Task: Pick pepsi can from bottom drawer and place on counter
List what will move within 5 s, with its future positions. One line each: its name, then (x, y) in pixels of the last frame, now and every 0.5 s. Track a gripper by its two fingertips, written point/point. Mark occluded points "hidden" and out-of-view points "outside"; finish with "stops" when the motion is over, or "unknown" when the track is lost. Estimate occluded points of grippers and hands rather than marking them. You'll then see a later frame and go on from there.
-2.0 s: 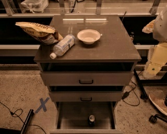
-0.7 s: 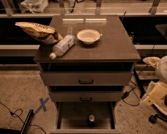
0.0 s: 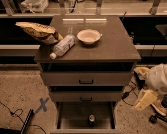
robot gripper: (134, 70)/(134, 109) (127, 83)/(124, 119) (123, 88)/(120, 123) (118, 92)/(112, 123) (114, 95)/(107, 124) (111, 97)/(104, 125) (109, 99)/(101, 125) (107, 102)/(100, 126) (104, 105)/(99, 128) (103, 106)/(97, 128) (100, 107)/(94, 129)

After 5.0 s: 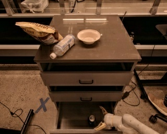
blue pepsi can: (92, 121) (92, 121) (92, 121) (92, 120) (92, 118) (95, 119) (97, 121) (104, 117) (113, 109) stops
robot gripper: (100, 107)/(94, 129) (97, 108)/(92, 129) (94, 110)/(89, 128) (92, 113)/(89, 123) (92, 112)/(90, 121) (94, 113)/(94, 123) (96, 114)/(98, 126) (102, 109)/(104, 122) (111, 101)/(113, 114) (111, 101)/(113, 114) (110, 100)/(113, 115)

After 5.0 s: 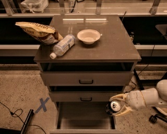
blue pepsi can: (113, 108) (115, 102) (117, 95) (116, 78) (115, 63) (115, 62) (115, 58) (118, 50) (123, 47) (123, 44) (123, 39)
robot gripper: (110, 100)/(113, 115) (110, 94)/(117, 110) (110, 87)/(121, 105) (109, 69)/(116, 86) (110, 51)/(115, 69) (110, 50)/(115, 67) (109, 46)/(114, 61) (113, 39)/(117, 52) (118, 36)/(120, 48) (120, 33)/(120, 44) (120, 29)/(119, 39)

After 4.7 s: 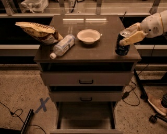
blue pepsi can: (123, 43) (123, 37) (122, 36) (122, 34) (120, 32) (117, 30) (116, 31) stops
robot gripper: (121, 32)/(120, 43) (120, 27)/(119, 36) (120, 26)/(117, 34) (120, 25)/(117, 32) (118, 24)/(115, 30) (116, 22)/(112, 28) (114, 23)/(111, 29) (114, 23)/(110, 29) (118, 20)/(110, 30) (123, 15)/(111, 31) (126, 9)/(115, 28)

